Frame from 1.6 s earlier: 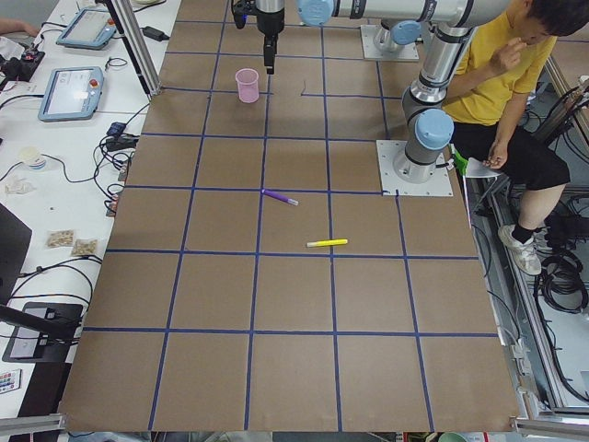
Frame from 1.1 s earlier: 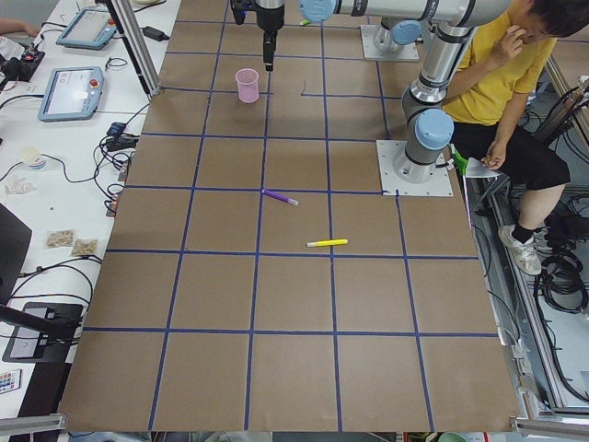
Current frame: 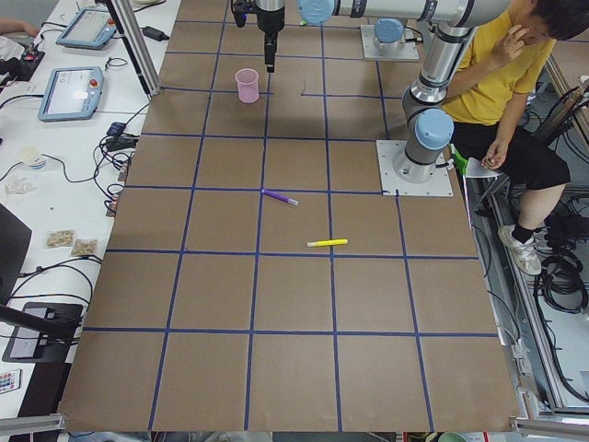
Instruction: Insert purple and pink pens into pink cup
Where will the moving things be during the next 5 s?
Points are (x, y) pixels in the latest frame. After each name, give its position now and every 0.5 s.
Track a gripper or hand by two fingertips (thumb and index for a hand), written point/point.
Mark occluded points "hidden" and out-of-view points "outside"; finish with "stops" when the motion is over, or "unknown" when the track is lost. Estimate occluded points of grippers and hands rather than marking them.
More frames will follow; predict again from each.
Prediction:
pink pen: hidden hidden (283, 13) (283, 13) (283, 13) hidden hidden (282, 12) (281, 4) (273, 4) (264, 7)
hand on the left: (519, 26)/(529, 30) (510, 74)/(514, 81) (500, 122)/(499, 131) (494, 147)/(490, 157) (490, 151)/(489, 161) (490, 152)/(488, 161) (489, 152)/(489, 160) (489, 152)/(490, 159) (489, 151)/(488, 159) (487, 151)/(486, 159) (485, 152)/(483, 160)
hand on the right: (485, 158)/(482, 165) (488, 157)/(483, 164) (490, 155)/(484, 163) (491, 156)/(485, 164) (491, 158)/(485, 166) (492, 158)/(487, 167) (492, 159)/(490, 167) (494, 159)/(493, 167) (496, 159)/(499, 168) stops
robot's left gripper: (271, 73)/(273, 55) (270, 74)/(271, 56) (270, 77)/(271, 58) (268, 76)/(270, 58) (267, 84)/(269, 66) (256, 135)/(263, 118) (249, 186)/(262, 169) (246, 197)/(261, 182) (246, 202)/(261, 186) (257, 202)/(271, 185) (264, 201)/(274, 185)
robot's right gripper: outside outside outside (292, 2)/(275, 4) (292, 10)/(276, 12) (291, 15)/(275, 17) (290, 19)/(277, 21) (285, 20)/(281, 21) (282, 13)/(279, 13) outside outside

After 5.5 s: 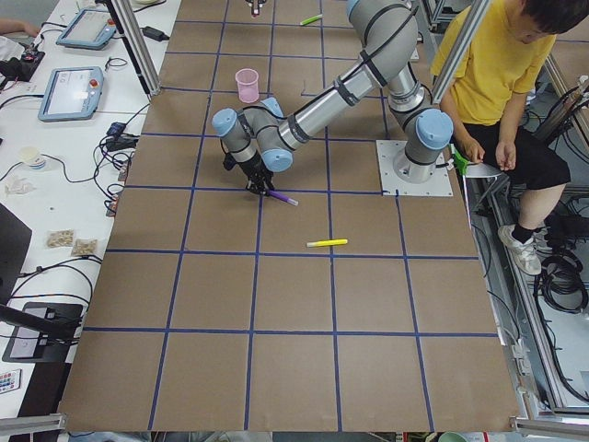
purple pen: (280, 197) (279, 193) (278, 188) (278, 182) (277, 174) (277, 167) (277, 162) (276, 153) (269, 122) (262, 90) (253, 66)
pink pen: (256, 9) (250, 31) (244, 52) hidden hidden hidden hidden hidden hidden hidden (246, 82)
hand on the right: (500, 163)/(502, 169) (495, 161)/(496, 169) (491, 159)/(490, 168) (489, 159)/(488, 168) (491, 161)/(489, 168) (489, 162)/(487, 169) (487, 162)/(483, 169) stops
robot's left gripper: (268, 197)/(273, 190) (267, 193)/(270, 189) (265, 187)/(267, 183) (265, 182)/(267, 179) (263, 174)/(265, 170) (263, 165)/(265, 161) (264, 159)/(266, 156) (263, 155)/(265, 151) (260, 132)/(263, 129) (253, 93)/(255, 89) (242, 53)/(245, 50)
robot's right gripper: (258, 18)/(254, 17) (248, 41)/(244, 40) (243, 61)/(238, 60) (245, 68)/(240, 67) (247, 70)/(242, 69) (250, 57)/(230, 56) (254, 17)/(234, 16) outside outside outside outside

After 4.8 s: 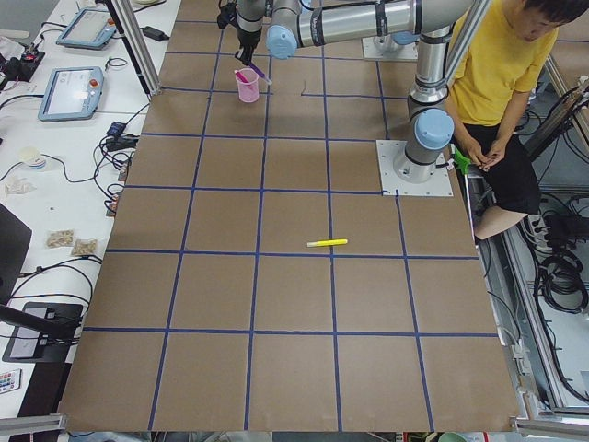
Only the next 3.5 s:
purple pen: (259, 72) (246, 59) (243, 60) (242, 61) (242, 69) (243, 78) stops
robot's left gripper: (246, 66)/(248, 63) (234, 49)/(237, 46) (230, 49)/(232, 46) (230, 52)/(233, 49) (230, 56)/(233, 53) (229, 62)/(233, 58) (224, 64)/(237, 49) (236, 77)/(247, 62)

